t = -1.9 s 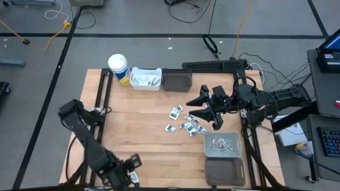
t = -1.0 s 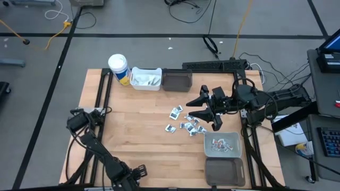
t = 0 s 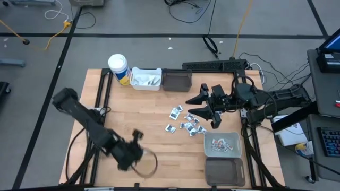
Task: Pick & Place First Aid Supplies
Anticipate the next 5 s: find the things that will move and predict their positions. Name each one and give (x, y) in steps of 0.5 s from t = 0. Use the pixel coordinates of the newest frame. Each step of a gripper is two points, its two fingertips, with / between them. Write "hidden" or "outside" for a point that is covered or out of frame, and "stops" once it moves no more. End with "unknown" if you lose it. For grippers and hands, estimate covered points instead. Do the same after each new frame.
white and red packet: hidden (141, 105) (147, 83) (171, 81) (175, 83) (180, 85) (186, 88) (207, 98) (228, 116) hidden hidden
robot's left gripper: (143, 152)/(143, 152) (145, 103)/(145, 103) (148, 82)/(148, 82) (172, 78)/(172, 78) (183, 82)/(183, 82) (183, 82)/(183, 82) (181, 84)/(182, 87) (171, 79)/(172, 87) (171, 78)/(172, 86) (161, 93)/(160, 102) (141, 96)/(141, 104)
robot's right gripper: (188, 110)/(186, 102) (186, 102)/(185, 95) (183, 93)/(183, 87) (178, 91)/(177, 85) (181, 93)/(179, 87) (178, 91)/(178, 91) (183, 92)/(183, 92) (207, 104)/(207, 104) (233, 124)/(233, 123) (226, 135)/(226, 135) (225, 142)/(225, 142)

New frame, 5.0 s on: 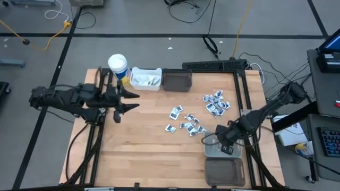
robot's left gripper: (141, 96)/(141, 104) (134, 100)/(134, 107) (133, 101)/(134, 107) (131, 98)/(132, 104) stops
robot's right gripper: (225, 142)/(225, 142) (225, 143)/(225, 143) (224, 143)/(224, 143) (225, 144)/(225, 144) (225, 149)/(226, 143) (227, 142)/(227, 136) (229, 129)/(229, 123) (198, 108)/(198, 103) (183, 106)/(182, 101) (181, 114)/(179, 109) (181, 111)/(181, 110)

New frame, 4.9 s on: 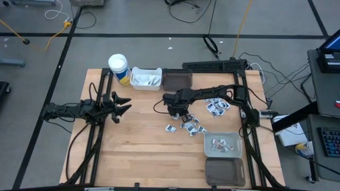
white and blue packet: hidden (178, 108) hidden hidden (178, 82) (178, 84) (178, 84) hidden (178, 84) stops
robot's right gripper: (181, 112)/(180, 109) (185, 106)/(185, 106) (187, 97)/(187, 97) (180, 80)/(180, 80) (181, 81)/(181, 81) (181, 82)/(181, 80) (183, 81)/(183, 76) (178, 101)/(177, 97) (178, 113)/(177, 110) (178, 116)/(177, 113) (175, 114)/(175, 114)

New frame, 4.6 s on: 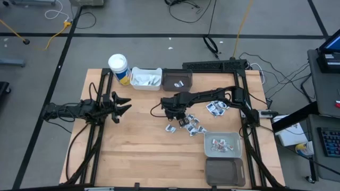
robot's right gripper: (178, 116)/(176, 113) (175, 114)/(175, 113) (175, 117)/(173, 113) (173, 115)/(169, 112) (173, 116)/(170, 113) (171, 114)/(171, 114) (175, 109)/(175, 109) (179, 98)/(179, 98) (175, 77)/(175, 77) (179, 80)/(179, 79) (179, 82)/(177, 78)

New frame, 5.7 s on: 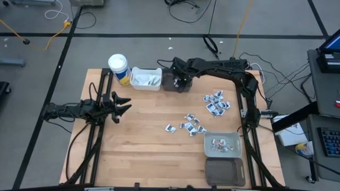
white and blue packet: (171, 128) (171, 128) (171, 128) hidden (171, 128) (171, 128) (177, 125) (185, 116) (184, 97) hidden (181, 84)
robot's right gripper: (180, 85)/(183, 81) (176, 106)/(179, 103) (170, 120)/(172, 117) (168, 128)/(171, 125) (170, 130)/(172, 127) (171, 128)/(171, 128) (178, 122)/(178, 122) (190, 116)/(190, 116) (188, 91)/(188, 91) (185, 78)/(185, 78) (185, 82)/(185, 82)

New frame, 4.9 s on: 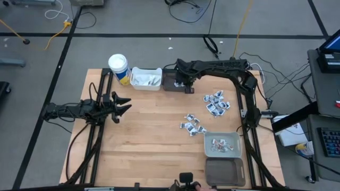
robot's right gripper: (185, 82)/(185, 82) (185, 83)/(185, 79) (184, 85)/(185, 81) (191, 93)/(193, 90) (193, 110)/(195, 106) (189, 112)/(191, 107) (188, 117)/(190, 113) (188, 116)/(189, 115) (191, 113)/(191, 113) (190, 109)/(190, 109) (187, 94)/(187, 94)

